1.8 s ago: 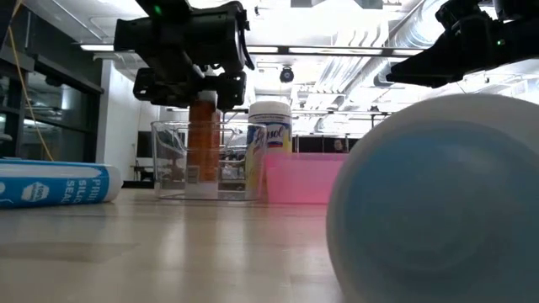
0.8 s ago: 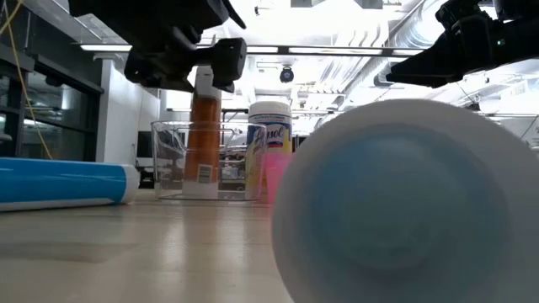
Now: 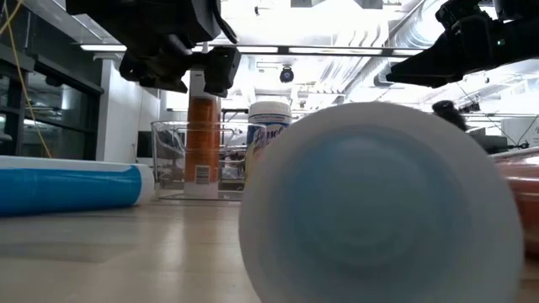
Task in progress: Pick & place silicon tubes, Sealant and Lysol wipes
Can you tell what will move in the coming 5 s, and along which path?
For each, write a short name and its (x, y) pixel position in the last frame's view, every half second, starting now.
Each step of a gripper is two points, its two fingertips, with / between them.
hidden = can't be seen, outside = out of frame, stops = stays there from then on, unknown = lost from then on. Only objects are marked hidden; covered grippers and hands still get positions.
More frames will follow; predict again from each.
white tube with bluish round base: (381, 222) (384, 222) (389, 222) (397, 222) stops
robot's left gripper: (186, 85)/(224, 88) (186, 79)/(223, 80) (182, 66)/(220, 58) (103, 78)/(140, 60) outside/(14, 84) outside/(23, 74) outside/(26, 90) outside outside outside outside

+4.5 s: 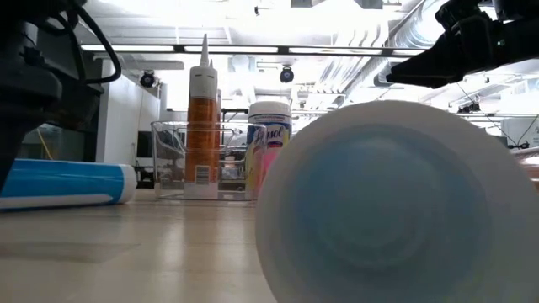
blue and white silicone tube: (55, 184) (57, 184) (59, 185) (62, 185) (67, 185) (72, 186) (84, 182) (101, 176) (111, 174) (120, 165) (139, 77)
robot's left gripper: outside outside outside outside outside outside outside (36, 210)/(57, 187) (57, 212)/(84, 183) (96, 195)/(127, 154) (228, 106)/(265, 38)
robot's right gripper: (390, 71)/(385, 79) (390, 71)/(385, 79) (390, 71)/(385, 79) (390, 71)/(385, 79) (390, 71)/(385, 79) (390, 71)/(385, 79) (390, 71)/(385, 79) (390, 71)/(385, 79) (389, 74)/(385, 78) (391, 45)/(388, 84) outside/(395, 45)

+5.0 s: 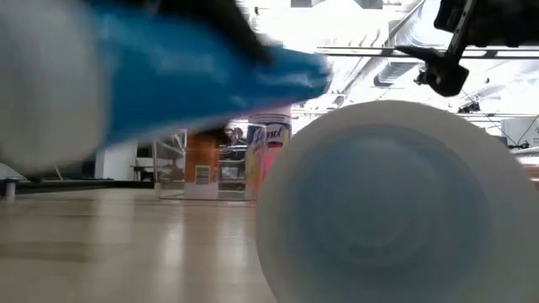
blue and white silicone tube: (139, 77) (282, 8) hidden (337, 0) (323, 2) (303, 8) hidden hidden hidden hidden hidden
robot's left gripper: (228, 106)/(265, 38) (344, 14)/outside outside outside outside (363, 5)/outside outside outside outside outside outside
robot's right gripper: outside/(395, 45) outside/(395, 33) outside/(396, 31) outside/(396, 36) outside/(397, 54) outside/(455, 30) outside outside outside outside outside

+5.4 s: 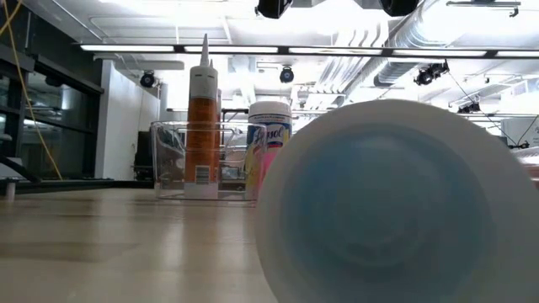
blue and white silicone tube: hidden (372, 2) (389, 11) (380, 31) (337, 68) (316, 91) hidden hidden hidden hidden hidden
robot's right gripper: outside outside outside outside/(332, 29) (305, 69)/(314, 88) (274, 112)/(287, 126) (282, 138)/(298, 149) (281, 153)/(298, 163) (277, 150)/(301, 166) (277, 125)/(298, 142) (328, 59)/(347, 82)

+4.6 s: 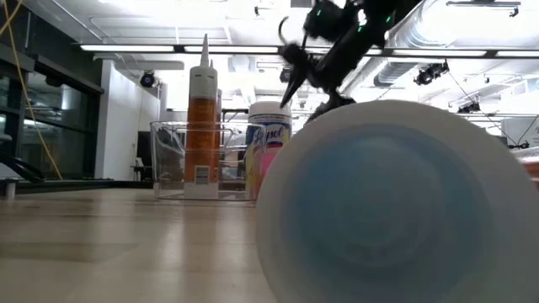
robot's right gripper: (279, 110)/(299, 129) (348, 47)/(367, 71) (429, 10)/(448, 43) outside outside outside outside outside outside outside outside

